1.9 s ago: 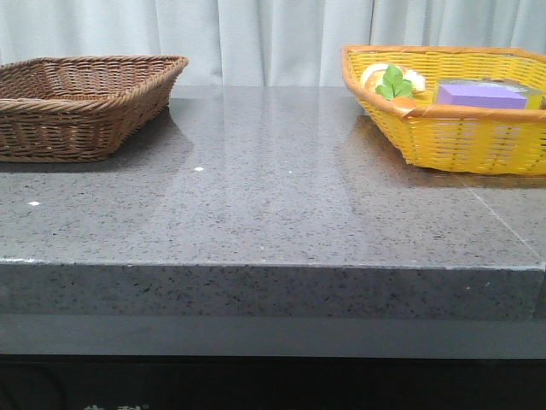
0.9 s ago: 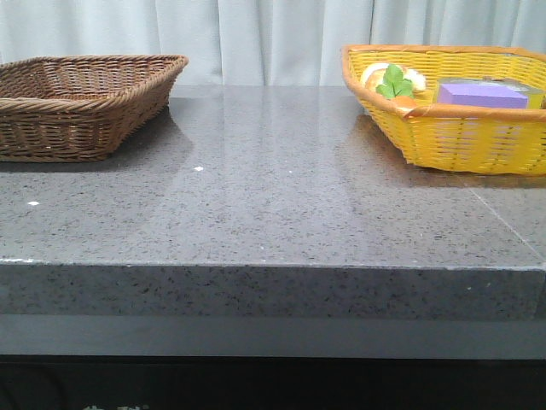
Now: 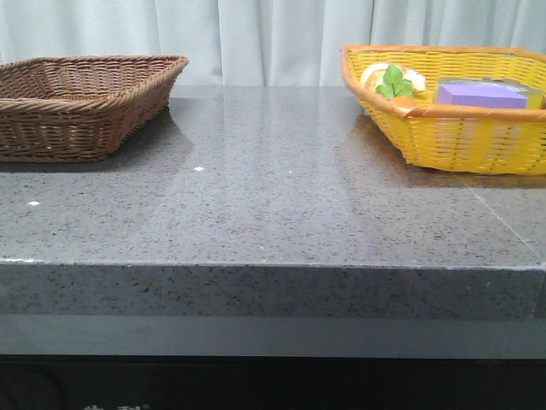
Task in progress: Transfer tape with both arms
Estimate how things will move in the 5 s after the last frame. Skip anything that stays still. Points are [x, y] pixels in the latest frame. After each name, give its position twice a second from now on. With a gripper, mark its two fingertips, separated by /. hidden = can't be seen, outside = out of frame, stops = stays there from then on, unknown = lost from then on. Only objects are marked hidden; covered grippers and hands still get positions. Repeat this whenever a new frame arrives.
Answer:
yellow tape roll: [489, 108] [489, 108] [489, 108] [489, 108] [489, 108] [489, 108] [487, 105] [497, 74] hidden [232, 77] [236, 127]
robot's right gripper: outside outside outside outside outside [510, 84]/outside [513, 115]/[533, 117] [528, 69]/outside outside [272, 39]/[292, 38] [259, 125]/[279, 121]

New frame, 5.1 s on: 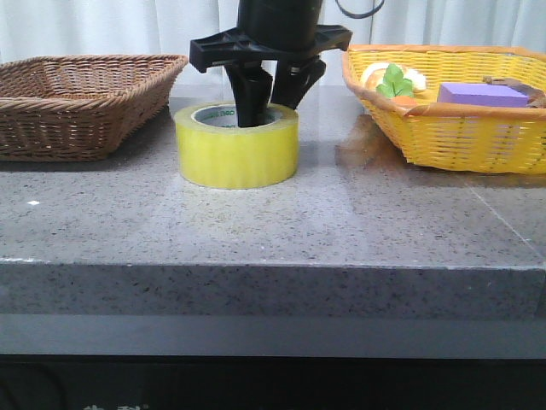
yellow tape roll: [237, 145] [238, 146] [240, 148] [240, 148] [240, 148] [240, 148] [240, 148] [240, 148] [241, 126] [201, 30] [90, 15]
robot's left gripper: outside outside outside outside outside outside [235, 87]/[278, 100] [254, 151]/[284, 163] [268, 132]/[280, 136] [231, 39]/[243, 44] [116, 23]/[128, 27]
robot's right gripper: [256, 124]/[286, 118] outside outside outside stops

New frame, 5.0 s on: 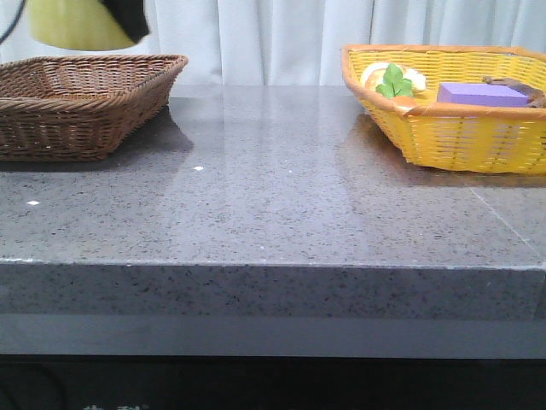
yellow tape roll: [84, 15] [49, 47] [66, 96] [70, 97] stops
robot's left gripper: [110, 23]/[123, 27] [65, 42]/[78, 45] [76, 87]/[100, 92] [65, 75]/[103, 82] outside outside outside outside outside outside outside

